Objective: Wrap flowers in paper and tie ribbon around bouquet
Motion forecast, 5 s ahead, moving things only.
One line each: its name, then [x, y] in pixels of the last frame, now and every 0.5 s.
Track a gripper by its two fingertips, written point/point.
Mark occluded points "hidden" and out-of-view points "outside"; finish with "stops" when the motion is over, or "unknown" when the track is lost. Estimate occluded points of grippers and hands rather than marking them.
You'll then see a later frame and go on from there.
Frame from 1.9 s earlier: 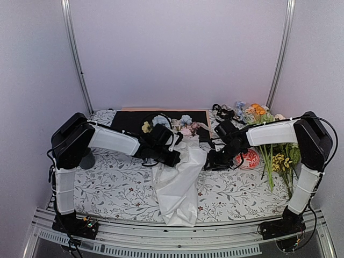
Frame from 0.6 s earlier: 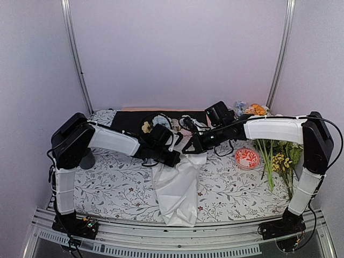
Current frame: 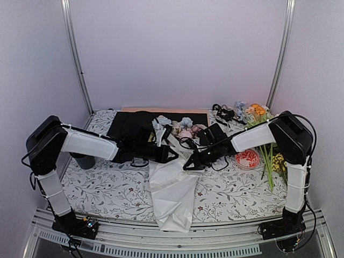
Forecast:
cream printed ribbon: [173, 168] [174, 166] [175, 164] [174, 165] [173, 165] [172, 167] [175, 178] [177, 174] [178, 174] [178, 173] [169, 163]
robot's left gripper: [177, 156]/[177, 156] [180, 153]/[180, 153] [193, 136]/[193, 136] [180, 144]/[180, 144] [177, 136]/[177, 136] [182, 137]/[182, 137] [188, 156]/[193, 166] [165, 157]/[168, 162] [156, 175]/[163, 182] [157, 174]/[157, 175] [145, 135]/[145, 135]

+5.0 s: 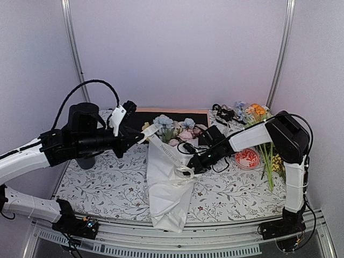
cream printed ribbon: [169, 162] [171, 173] [168, 176] [169, 177] [169, 177] [168, 178] [170, 178] [172, 178] [175, 175] stops
robot's left gripper: [143, 135]/[143, 136] [127, 166]/[128, 167] [119, 174]/[128, 175] [163, 152]/[171, 160] [166, 165]/[171, 171] [168, 164]/[168, 165] [168, 179]/[168, 179] [167, 190]/[167, 190] stops
robot's right gripper: [185, 173]/[187, 173] [184, 173]/[186, 173] [184, 173]/[186, 173] [184, 173]/[186, 173] [184, 173]/[186, 173] [184, 173]/[187, 173] [183, 173]/[187, 173] [184, 172]/[187, 173] [184, 162]/[187, 162] [167, 155]/[172, 157] [164, 162]/[168, 163]

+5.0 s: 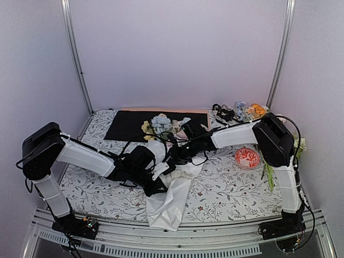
white paper-wrapped bouquet: [171, 168] [171, 168] [171, 168] [171, 168] [171, 168] [171, 168] [169, 169] [171, 169] [173, 170] [175, 170] [180, 169]
cream printed ribbon: [175, 175] [178, 170] [185, 132] [180, 145] [174, 158] [168, 170] [162, 180] [166, 179] [170, 179] [176, 179] [181, 180]
robot's left gripper: [167, 191]/[167, 191] [167, 191]/[167, 191] [167, 191]/[167, 191] [166, 188]/[166, 188] [163, 173]/[163, 173] [162, 162]/[162, 162] [161, 154]/[162, 155] [158, 163]/[166, 170] [162, 168]/[170, 177] [167, 169]/[175, 179] [176, 174]/[179, 178]
robot's right gripper: [164, 162]/[168, 163] [174, 141]/[175, 141] [197, 77]/[197, 77] [195, 82]/[195, 82] [170, 130]/[170, 130] [159, 161]/[159, 161] [165, 174]/[170, 172] [172, 154]/[176, 153] [176, 156]/[180, 157] [180, 162]/[184, 163] [182, 163]/[187, 163]

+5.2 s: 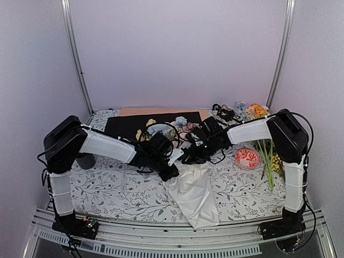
robot's left gripper: [178, 175]/[178, 175] [180, 163]/[187, 173] [207, 197]/[210, 205] [204, 209]/[207, 217] [205, 193]/[207, 198] [198, 209]/[200, 215] [198, 209]/[200, 215] [199, 209]/[201, 215] [199, 209]/[201, 215] [205, 188]/[209, 203] [170, 152]/[181, 161]
robot's right gripper: [182, 163]/[186, 163] [182, 163]/[186, 164] [180, 160]/[183, 161] [179, 159]/[183, 160] [179, 159]/[183, 159] [179, 160]/[183, 160] [175, 153]/[178, 153] [189, 158]/[192, 157] [194, 192]/[196, 192] [197, 194]/[198, 194] [197, 193]/[198, 194]

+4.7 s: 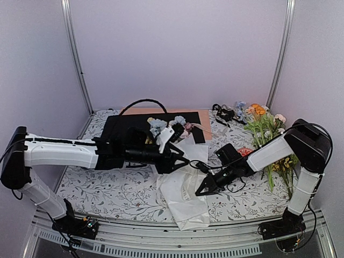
cream printed ribbon: [180, 181] [180, 181] [179, 180] [177, 180] [177, 179] [176, 179] [176, 178] [175, 178] [173, 178] [172, 178] [169, 175]
robot's left gripper: [183, 155]/[189, 163] [172, 161]/[181, 169] [175, 169]/[175, 169] [173, 164]/[176, 168] [164, 159]/[172, 169] [161, 165]/[164, 168] [148, 191]/[155, 197] [145, 191]/[152, 196] [111, 178]/[130, 179] [124, 179]/[124, 179] [133, 153]/[134, 153]

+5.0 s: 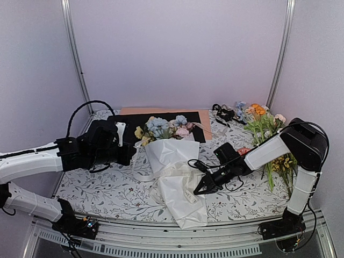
white paper-wrapped bouquet: [176, 169] [176, 169] [176, 169] [176, 169] [173, 170] [170, 172] stops
cream printed ribbon: [168, 175] [170, 177] [173, 178] [174, 178] [174, 179] [174, 181] [176, 183] [175, 181] [173, 177] [175, 177] [176, 177]
black paper sheet: [152, 130] [152, 130] [152, 130] [152, 130] [147, 131] [144, 132] stops
robot's left gripper: [135, 151]/[135, 151] [129, 160]/[143, 166] [154, 173]/[162, 184] [161, 173]/[162, 174] [167, 174]/[169, 177] [156, 171]/[160, 174] [173, 181]/[173, 181] [165, 167]/[165, 167] [150, 160]/[161, 165] [153, 176]/[159, 179] [160, 178]/[162, 179]

